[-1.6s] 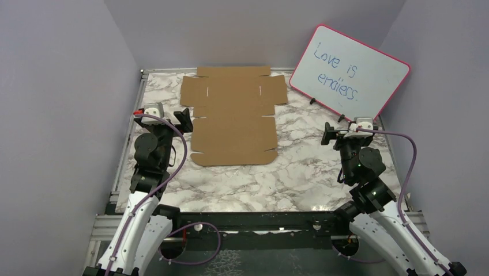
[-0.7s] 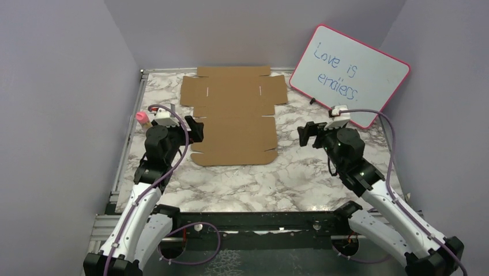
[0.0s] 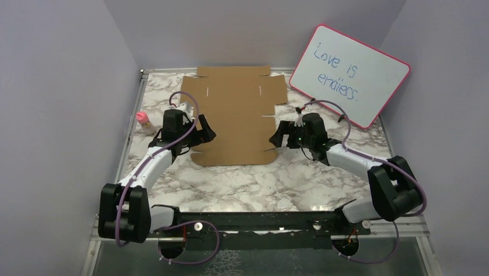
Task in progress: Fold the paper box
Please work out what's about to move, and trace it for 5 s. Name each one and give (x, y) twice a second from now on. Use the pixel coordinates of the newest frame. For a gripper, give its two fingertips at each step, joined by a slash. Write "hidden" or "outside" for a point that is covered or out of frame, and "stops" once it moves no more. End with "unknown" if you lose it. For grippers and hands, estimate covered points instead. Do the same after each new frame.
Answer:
brown cardboard box blank: (234, 114) (233, 114) (231, 114) (232, 126) (235, 146) (242, 152) (244, 152) (244, 152) (245, 152) (252, 154) (254, 161)
robot's left gripper: (197, 139)/(215, 134) (194, 137)/(213, 134) (193, 137)/(212, 135) (192, 133)/(212, 131) (191, 128)/(210, 126) (188, 126)/(208, 124) (187, 117)/(206, 114) (189, 117)/(207, 114) (190, 119)/(207, 115) (192, 119)/(209, 115) (200, 114)/(215, 110)
robot's right gripper: (271, 139)/(287, 139) (268, 137)/(279, 140) (265, 136)/(268, 138) (267, 148)/(267, 148) (276, 167)/(276, 167) (287, 176)/(291, 177) (288, 144)/(301, 144) (295, 128)/(308, 131) (293, 129)/(297, 132) (306, 136)/(306, 136) (307, 133)/(312, 137)

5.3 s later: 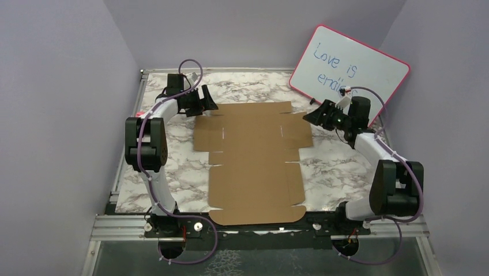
robot's left gripper: (203, 112)/(217, 107) (206, 111)/(217, 106) (213, 109)/(217, 107) (219, 106)/(219, 106) (224, 107)/(226, 107) (219, 110)/(229, 110) (202, 107)/(222, 106) (194, 136)/(212, 132) (204, 155)/(219, 149) (190, 139)/(206, 132) (191, 140)/(203, 135)
robot's right gripper: (304, 117)/(312, 120) (265, 112)/(273, 114) (255, 120)/(263, 123) (252, 121)/(261, 122) (250, 120)/(261, 121) (250, 120)/(261, 121) (254, 118)/(268, 118) (259, 135)/(272, 134) (252, 146)/(263, 146) stops

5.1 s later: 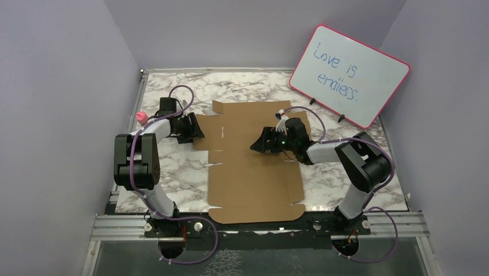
robot's left gripper: (194, 140)/(203, 136) (202, 135)/(202, 135) (206, 135)/(206, 135) (212, 130)/(212, 130) (221, 129)/(222, 129) (229, 131)/(231, 132) (232, 132)/(235, 133) (212, 124)/(227, 127) (199, 150)/(217, 148) (211, 160)/(226, 155) (213, 158)/(223, 155)

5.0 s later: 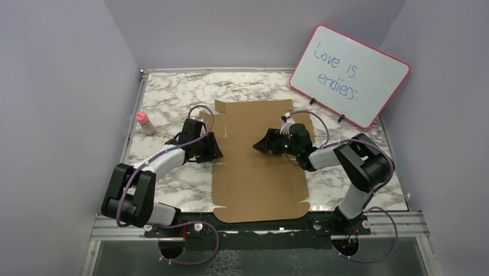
robot's left gripper: (213, 158)/(223, 155) (226, 151)/(233, 151) (226, 154)/(235, 154) (221, 120)/(234, 120) (237, 105)/(249, 104) (246, 111)/(257, 110) stops
robot's right gripper: (254, 146)/(264, 146) (253, 146)/(264, 146) (253, 146)/(264, 146) (255, 133)/(269, 131) (276, 105)/(292, 106) (283, 99)/(298, 102) (280, 103)/(294, 106) (278, 103)/(291, 105) (270, 102)/(282, 102) (267, 103)/(279, 104) (277, 102)/(293, 102)

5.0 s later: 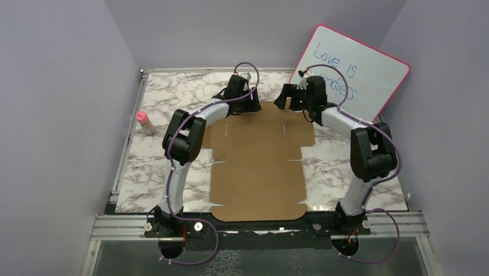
robot's left gripper: (249, 109)/(260, 108) (254, 118)/(266, 117) (254, 131)/(266, 131) (255, 130)/(267, 130) (257, 130)/(268, 129) (260, 129)/(270, 128) (260, 129)/(270, 128) (257, 131)/(268, 130) (252, 140)/(264, 140) stops
robot's right gripper: (276, 102)/(292, 102) (303, 122)/(319, 126) (303, 131)/(311, 134) (306, 127)/(306, 127) (298, 125)/(298, 125) (288, 124)/(288, 124) (283, 125)/(285, 124) (289, 132)/(302, 130) (293, 151)/(308, 152) (288, 152)/(301, 155) (284, 150)/(293, 151)

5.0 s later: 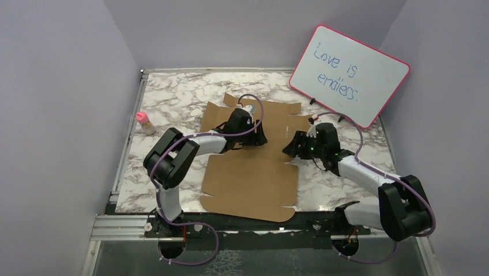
robot's left gripper: (255, 141)/(266, 141) (256, 141)/(268, 140) (251, 133)/(264, 132) (214, 95)/(228, 92) (219, 101)/(229, 99) (226, 98)/(227, 98) (224, 97)/(224, 97) (226, 99)/(226, 99) (228, 95)/(228, 95) (226, 93)/(230, 94) (207, 85)/(224, 87)
robot's right gripper: (284, 150)/(293, 151) (276, 149)/(284, 149) (277, 138)/(287, 138) (271, 116)/(284, 115) (270, 116)/(282, 113) (268, 114)/(280, 110) (263, 104)/(274, 96) (260, 99)/(268, 88) (261, 105)/(264, 100) (265, 104)/(265, 104) (268, 105)/(268, 105)

